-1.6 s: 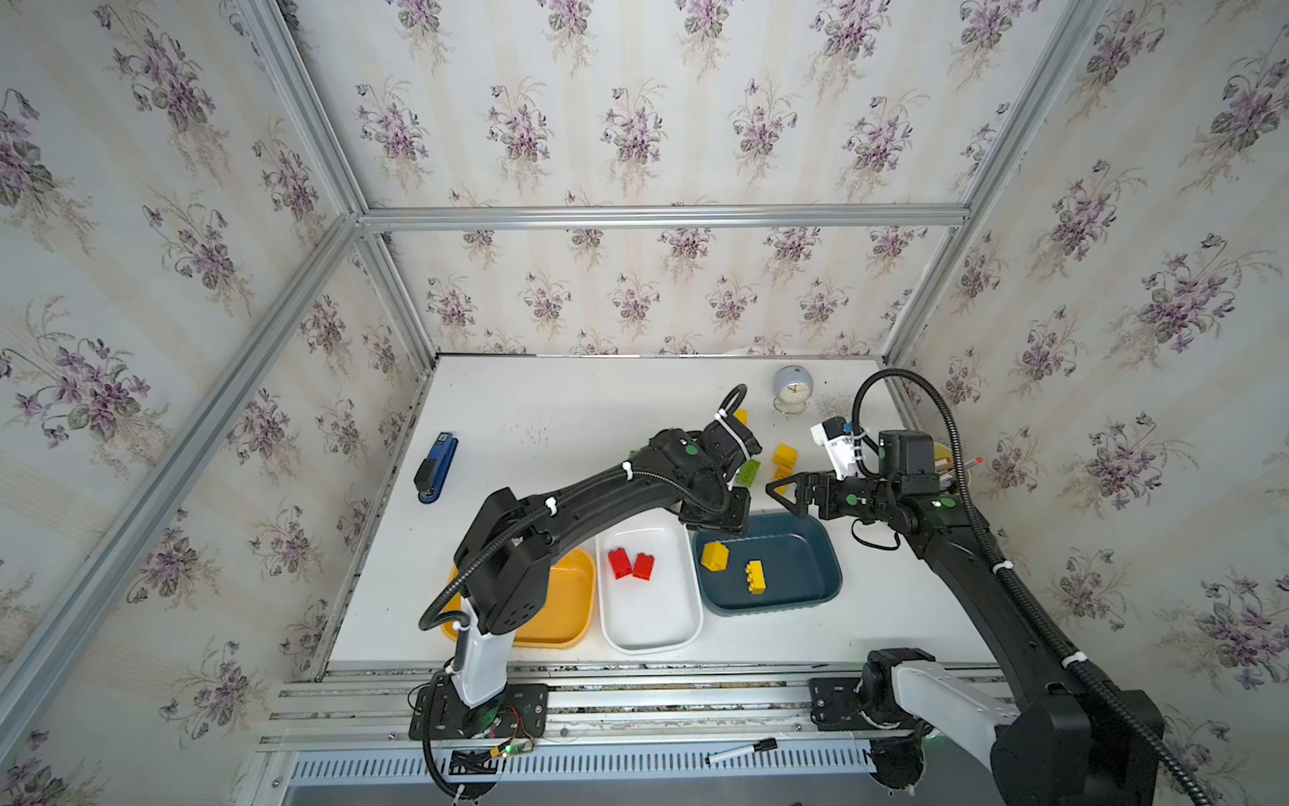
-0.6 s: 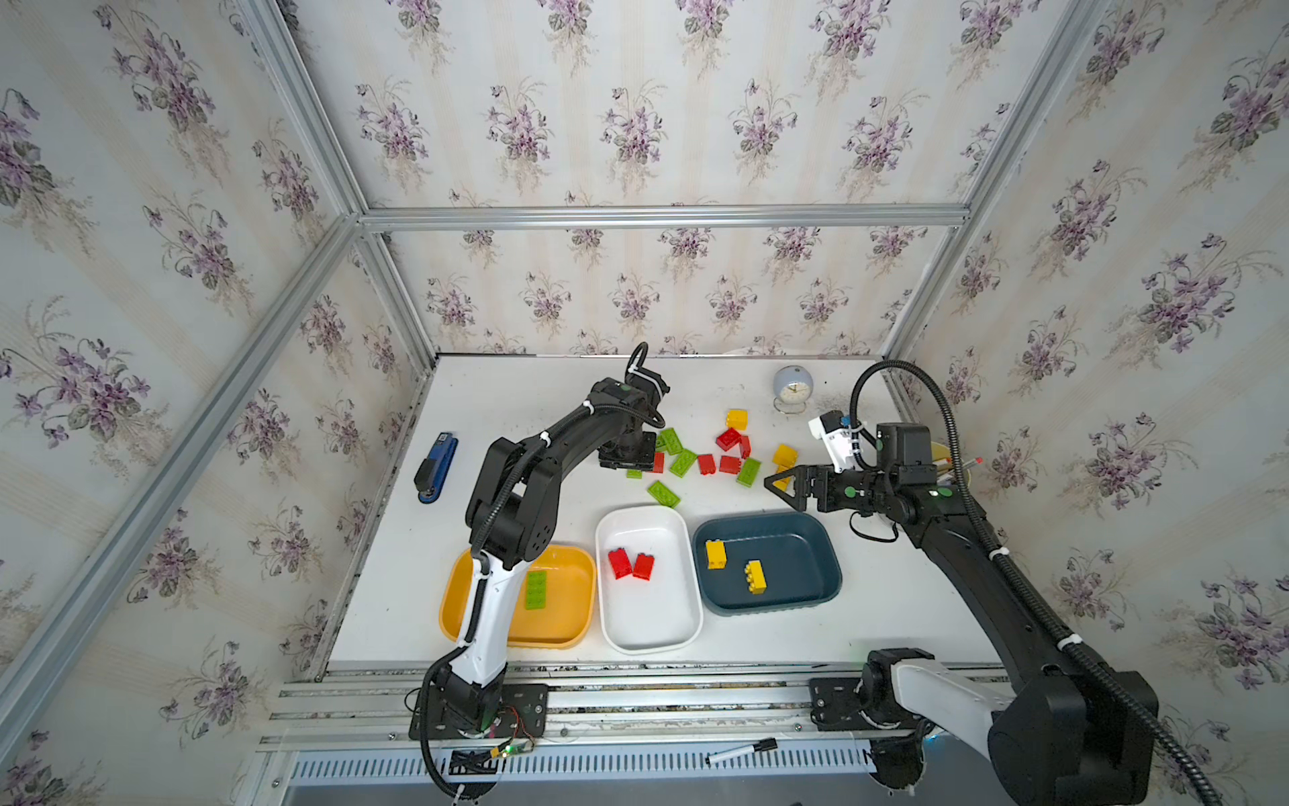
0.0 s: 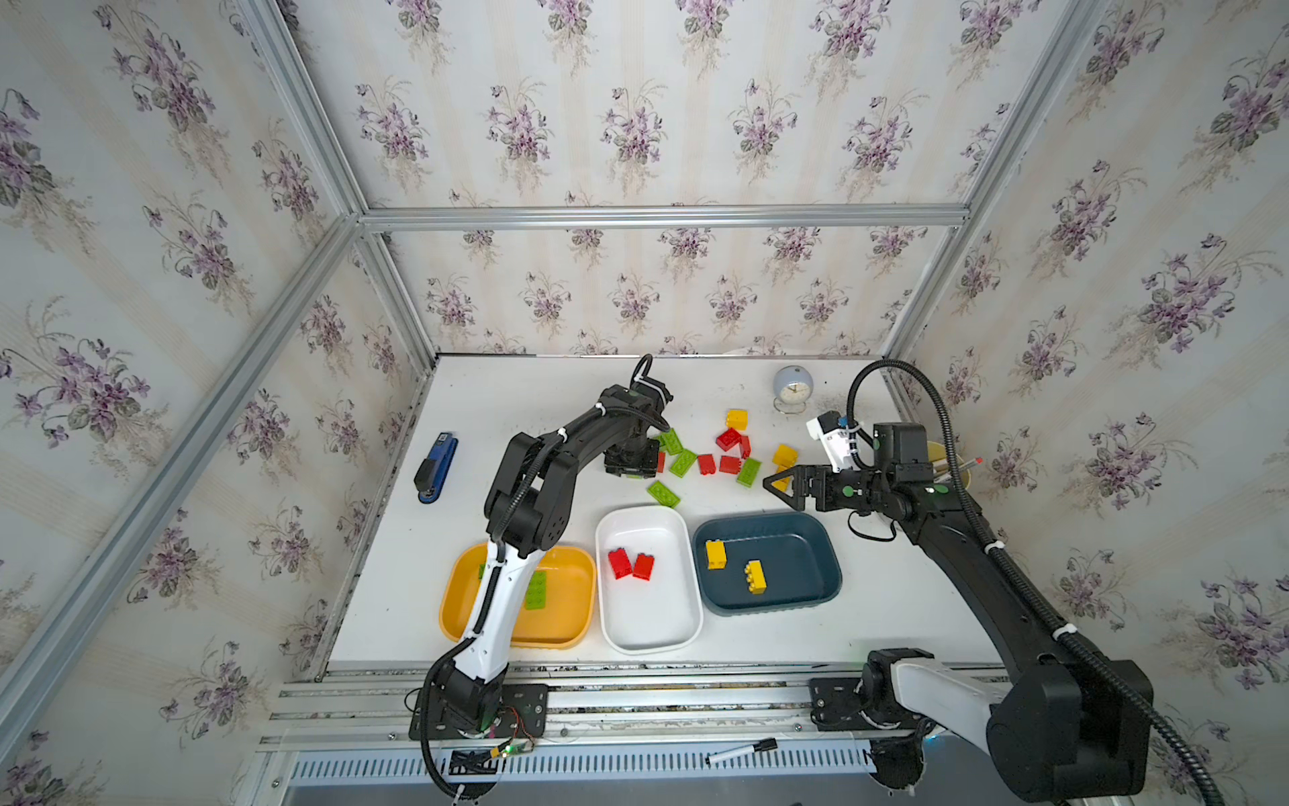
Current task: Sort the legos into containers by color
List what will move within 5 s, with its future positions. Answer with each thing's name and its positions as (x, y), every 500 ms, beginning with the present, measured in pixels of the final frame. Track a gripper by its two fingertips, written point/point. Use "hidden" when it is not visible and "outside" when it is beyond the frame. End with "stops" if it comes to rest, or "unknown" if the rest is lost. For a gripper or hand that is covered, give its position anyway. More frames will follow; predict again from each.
green lego brick: (632, 469) (630, 469) (621, 472) (592, 482) hidden (514, 586) (514, 586) (514, 586) hidden hidden hidden
robot's left gripper: (622, 474)/(646, 476) (625, 467)/(644, 469) (622, 460)/(637, 461) (575, 492)/(592, 493) (515, 581)/(534, 577) (505, 576)/(538, 566) (576, 504)/(609, 499) (634, 488)/(666, 487) (641, 494)/(673, 488) (646, 502)/(675, 490) (651, 501)/(668, 493)

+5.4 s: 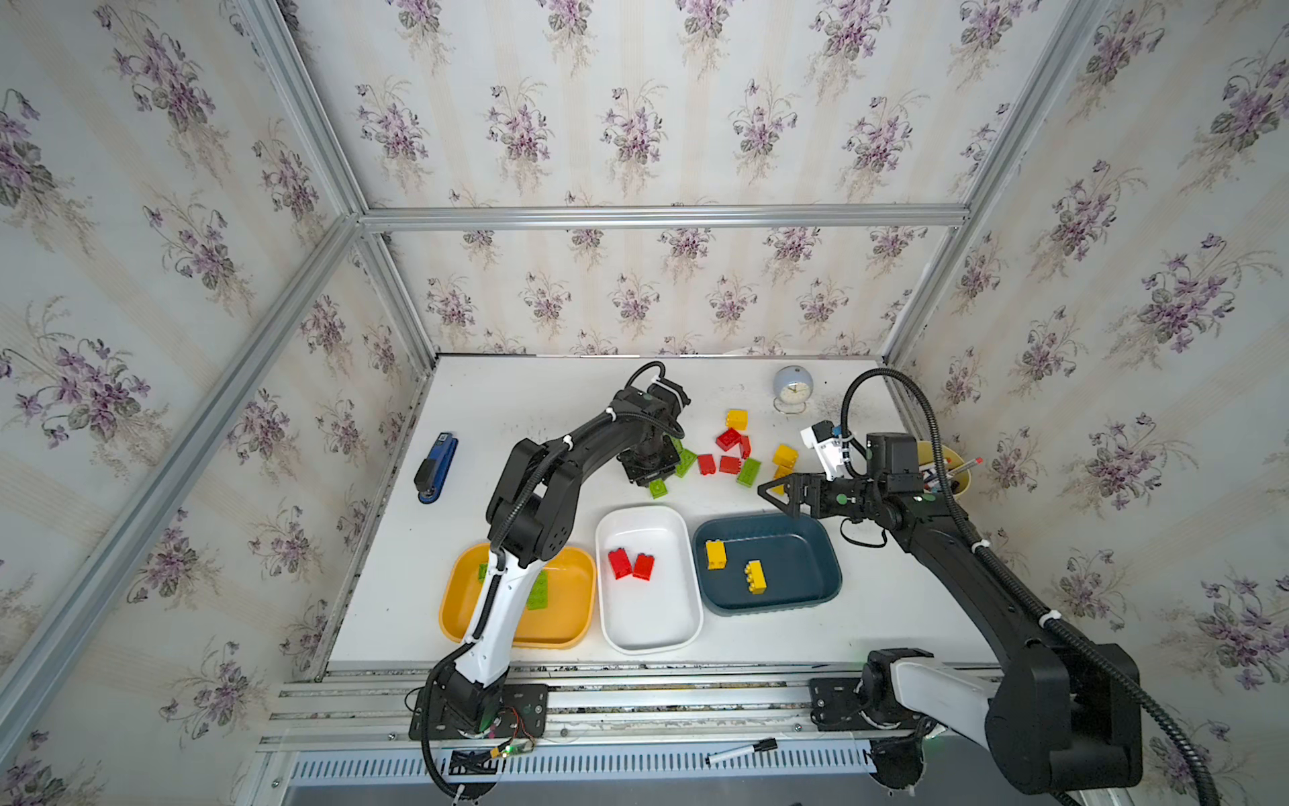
green lego brick: (655, 484) (607, 486) (560, 569) (560, 606) stops
robot's left gripper: (647, 483)/(661, 478) (594, 478)/(611, 475) (546, 577)/(565, 572) (546, 594)/(577, 585) (596, 488)/(628, 480) (641, 459)/(670, 445) (643, 462)/(669, 447) stops

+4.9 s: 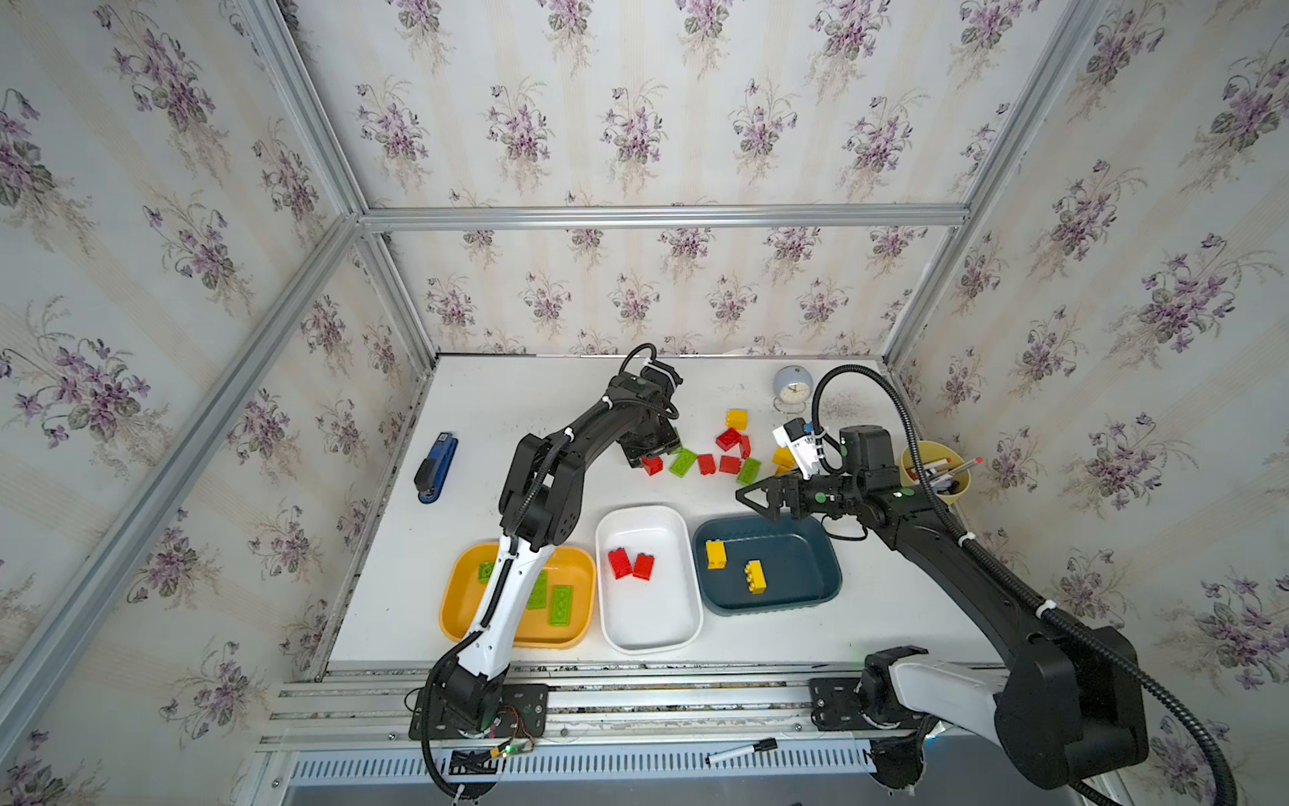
red lego brick: (652, 463) (651, 465) (638, 459) (651, 527) (659, 556) stops
robot's left gripper: (641, 463)/(667, 451) (642, 465)/(656, 459) (631, 458)/(647, 453) (642, 519)/(660, 516) (663, 558)/(682, 557) (655, 530)/(684, 526) (639, 469)/(676, 462) (639, 444)/(672, 438) (647, 440)/(677, 435) (644, 440)/(671, 437) (640, 437)/(660, 435)

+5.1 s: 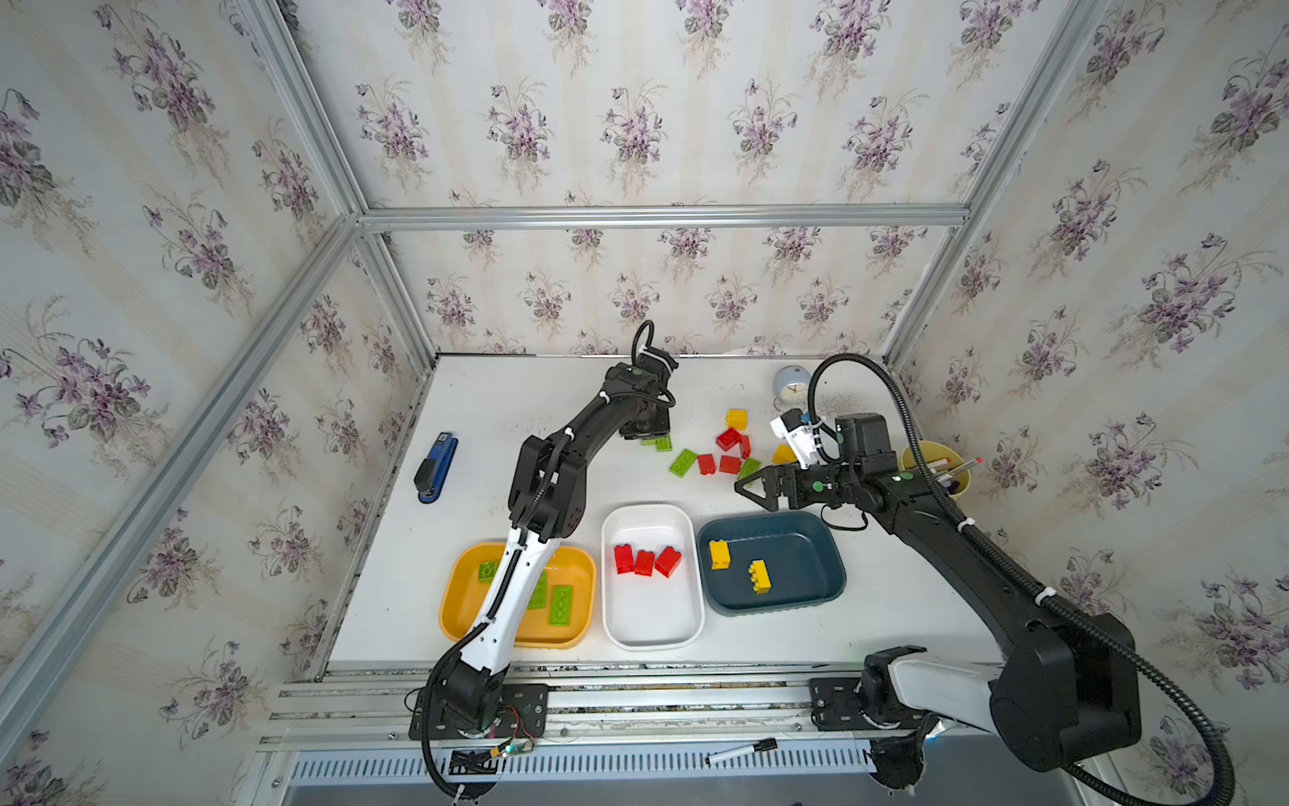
small green lego brick: (648, 439) (648, 437) (646, 437) (643, 437) (641, 437) hidden hidden hidden hidden hidden (562, 588)
robot's left gripper: (640, 435)/(659, 433) (636, 432)/(653, 431) (637, 430)/(655, 428) (639, 436)/(656, 434) (634, 436)/(650, 434) (635, 436)/(648, 434) (612, 435)/(627, 433) (552, 538)/(569, 534) (540, 586)/(568, 578) (534, 540)/(585, 529) (539, 489)/(581, 483)
robot's right gripper: (735, 487)/(761, 481) (735, 487)/(761, 481) (734, 486)/(761, 480) (734, 486)/(761, 480) (734, 486)/(760, 480) (734, 486)/(760, 480) (732, 484)/(757, 479) (721, 489)/(745, 481) (712, 494)/(741, 481) (676, 472)/(715, 462) (646, 451)/(686, 444)

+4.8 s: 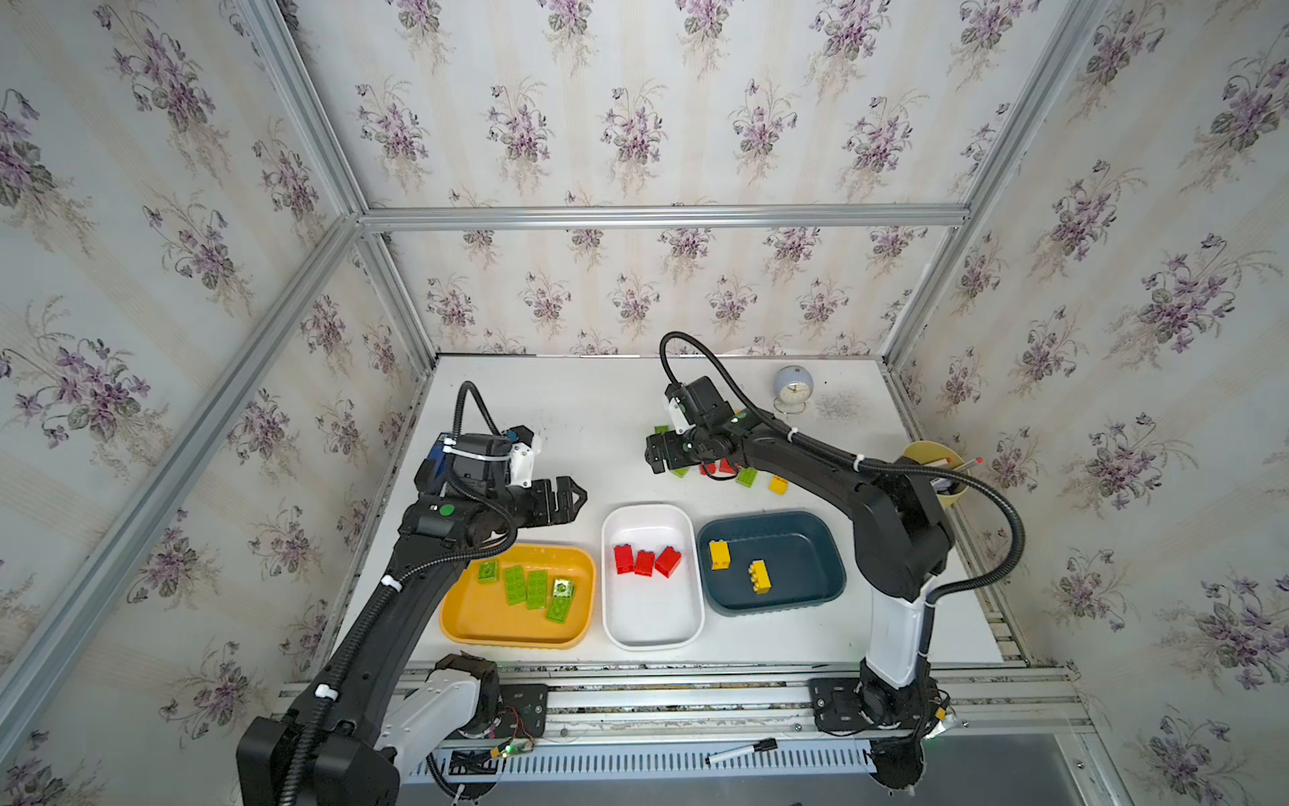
green lego brick: (663, 437) hidden hidden hidden (598, 536) (554, 570) (534, 605) (538, 627) stops
robot's left gripper: (539, 502)/(585, 496) (538, 492)/(576, 484) (537, 496)/(573, 488) (534, 494)/(569, 485) (522, 490)/(558, 477) (513, 494)/(550, 476) (515, 499)/(552, 480) (523, 499)/(557, 479) stops
robot's right gripper: (647, 456)/(688, 448) (644, 445)/(679, 440) (652, 441)/(674, 438) (657, 445)/(671, 442) (620, 506)/(631, 495) (547, 590)/(553, 574) (530, 609)/(541, 577) (632, 512)/(656, 498) (661, 468)/(695, 475) (664, 458)/(691, 466) (676, 459)/(688, 462)

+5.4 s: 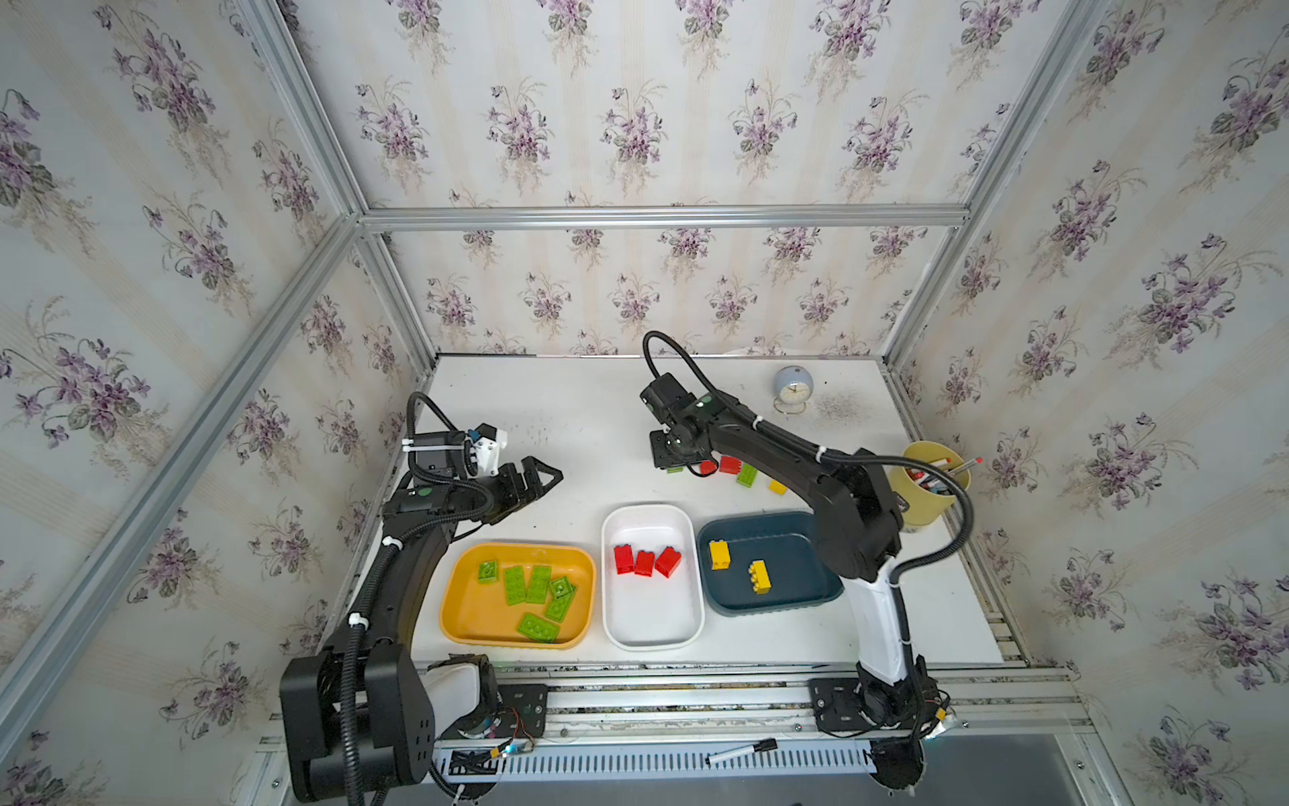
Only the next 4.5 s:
green lego brick: (677, 461) hidden hidden (556, 623) stops
red lego brick: (707, 463) hidden (707, 463) (707, 463) (707, 463) (707, 463) hidden hidden hidden (652, 598)
robot's left gripper: (528, 496)/(561, 476) (527, 490)/(560, 469) (529, 494)/(561, 473) (534, 492)/(565, 473) (545, 490)/(575, 471) stops
robot's right gripper: (663, 458)/(678, 456) (581, 577)/(589, 562) (545, 611)/(558, 574) (659, 514)/(687, 490) (707, 459)/(742, 450) (696, 458)/(722, 453) (695, 469)/(716, 464) (700, 467)/(714, 462) (655, 522)/(664, 510) (641, 595)/(653, 565)

